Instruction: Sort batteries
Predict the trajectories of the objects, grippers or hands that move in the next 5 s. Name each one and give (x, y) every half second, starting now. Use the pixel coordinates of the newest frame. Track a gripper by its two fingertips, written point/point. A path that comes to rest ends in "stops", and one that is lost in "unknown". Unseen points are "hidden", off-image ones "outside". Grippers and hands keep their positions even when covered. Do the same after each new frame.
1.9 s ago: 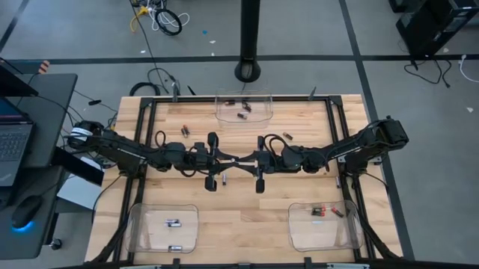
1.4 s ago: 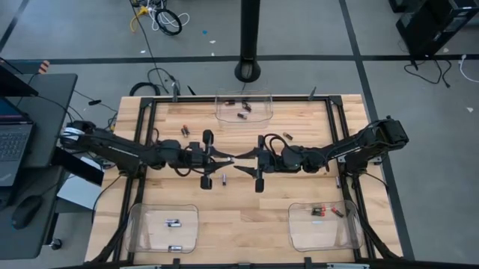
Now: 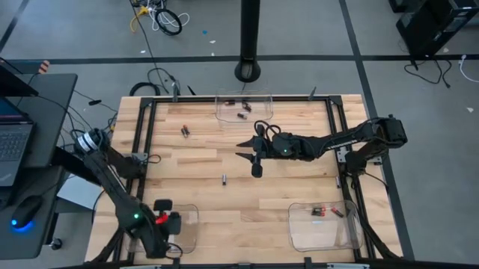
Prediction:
silver battery: hidden hidden hidden hidden hidden (183, 234) (189, 236) (195, 238) stops
silver battery: (175, 248) (175, 248) hidden hidden hidden (172, 219) stops
robot's left gripper: (171, 229)/(171, 232) (174, 230)/(173, 233) (172, 227)/(172, 231) (173, 227)/(172, 237) (184, 214)/(184, 214) (196, 197)/(196, 198) (207, 186)/(207, 187) (210, 170)/(210, 170) (209, 163)/(209, 163) stops
robot's right gripper: (236, 153)/(237, 146) (236, 151)/(237, 144) (237, 152)/(238, 145) (237, 152)/(238, 145) (237, 152)/(238, 145) (237, 153)/(238, 146) (241, 159)/(241, 156) (247, 159)/(247, 158) (256, 161)/(256, 160) (268, 148)/(270, 146) (248, 158)/(251, 153)

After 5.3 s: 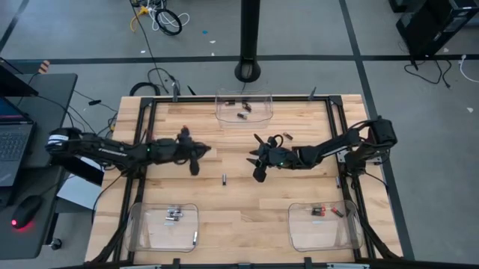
black and copper battery: (186, 130) hidden hidden hidden (198, 134) (201, 132) (208, 129) (216, 126) (219, 125) hidden hidden
robot's left gripper: (211, 148)/(211, 148) (182, 129)/(182, 129) (178, 122)/(178, 123) (185, 129)/(185, 129) (192, 140)/(192, 140) (197, 151)/(197, 153) (196, 143)/(198, 154) (196, 147)/(197, 156) (199, 153)/(199, 155) (220, 127)/(220, 129) (234, 99)/(235, 100)

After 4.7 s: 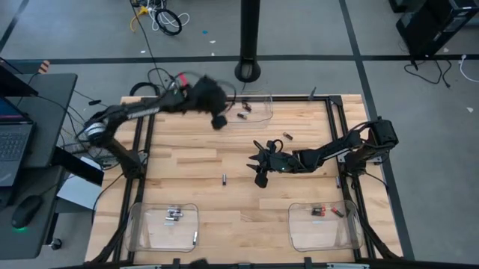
black and copper battery: (242, 116) (242, 116) (242, 116) hidden hidden (239, 123) stops
robot's left gripper: (224, 106)/(225, 108) (235, 104)/(235, 106) (235, 111)/(236, 112) (234, 110)/(236, 114) (240, 100)/(241, 104) (232, 99)/(232, 99) (211, 133)/(211, 133) (207, 145)/(207, 145) stops
robot's right gripper: (247, 165)/(249, 158) (247, 165)/(249, 158) (247, 165)/(249, 158) (247, 165)/(249, 158) (247, 165)/(249, 158) (247, 165)/(249, 159) (245, 164)/(248, 158) (261, 164)/(264, 158) (321, 178)/(322, 171) (333, 180)/(333, 180) (333, 181)/(333, 181)

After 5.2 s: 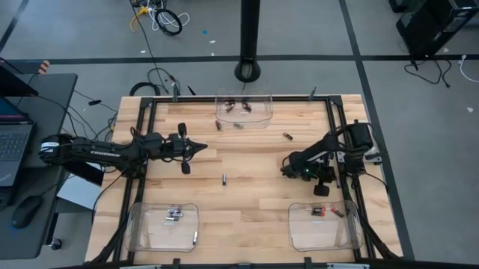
silver battery: (338, 182) (338, 182) (332, 179) (327, 176) hidden hidden hidden hidden hidden (235, 163) (236, 164)
robot's left gripper: (208, 146)/(208, 146) (208, 146)/(208, 146) (208, 146)/(208, 147) (208, 146)/(208, 147) (208, 147)/(208, 147) (208, 147)/(208, 147) (208, 147)/(208, 147) (208, 147)/(208, 147) (208, 148)/(208, 151) (223, 152)/(223, 163) (236, 159)/(234, 171)
robot's right gripper: (335, 181)/(335, 180) (341, 180)/(341, 180) (332, 179)/(332, 179) (321, 171)/(321, 170) (325, 177)/(323, 171) (321, 174)/(319, 169) (314, 172)/(313, 170) (289, 171)/(288, 169) (247, 163)/(247, 160) (235, 164)/(235, 161) (235, 166)/(235, 163)

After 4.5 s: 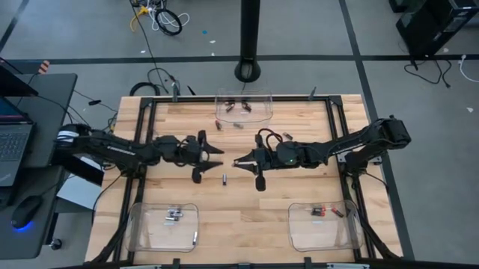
robot's left gripper: (223, 152)/(223, 163) (236, 159)/(234, 171) (239, 164)/(238, 169) (237, 165)/(237, 168) (213, 182)/(212, 185) (175, 213)/(174, 216) (167, 220)/(167, 223) (165, 221)/(165, 224) (164, 224)/(164, 227) (164, 217)/(163, 223) (180, 212)/(179, 215)
robot's right gripper: (235, 164)/(235, 161) (235, 166)/(235, 163) (235, 166)/(235, 162) (236, 163)/(236, 157) (250, 151)/(251, 147) (250, 142)/(250, 141) (250, 143)/(250, 142) (250, 143)/(250, 143) (250, 143)/(250, 143) (250, 143)/(250, 143) (259, 139)/(260, 137)

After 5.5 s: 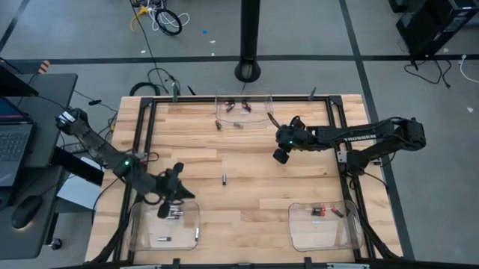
black and copper battery: hidden (287, 136) (288, 135) (281, 133) (268, 129) hidden hidden hidden hidden hidden (256, 111)
robot's left gripper: (194, 198)/(194, 198) (199, 185)/(198, 186) (199, 184)/(199, 185) (199, 184)/(199, 184) (200, 179)/(200, 180) (200, 179)/(200, 179) (200, 179)/(200, 179) (200, 179)/(200, 180) (200, 179)/(200, 180) (200, 179)/(200, 180) (204, 163)/(204, 164)
robot's right gripper: (275, 141)/(278, 138) (287, 138)/(292, 132) (289, 139)/(293, 134) (289, 138)/(291, 136) (275, 139)/(276, 137) (249, 105)/(250, 103) (244, 102)/(245, 100) (250, 107)/(252, 105) (250, 109)/(252, 107) (251, 110)/(254, 107) (247, 100)/(248, 98)

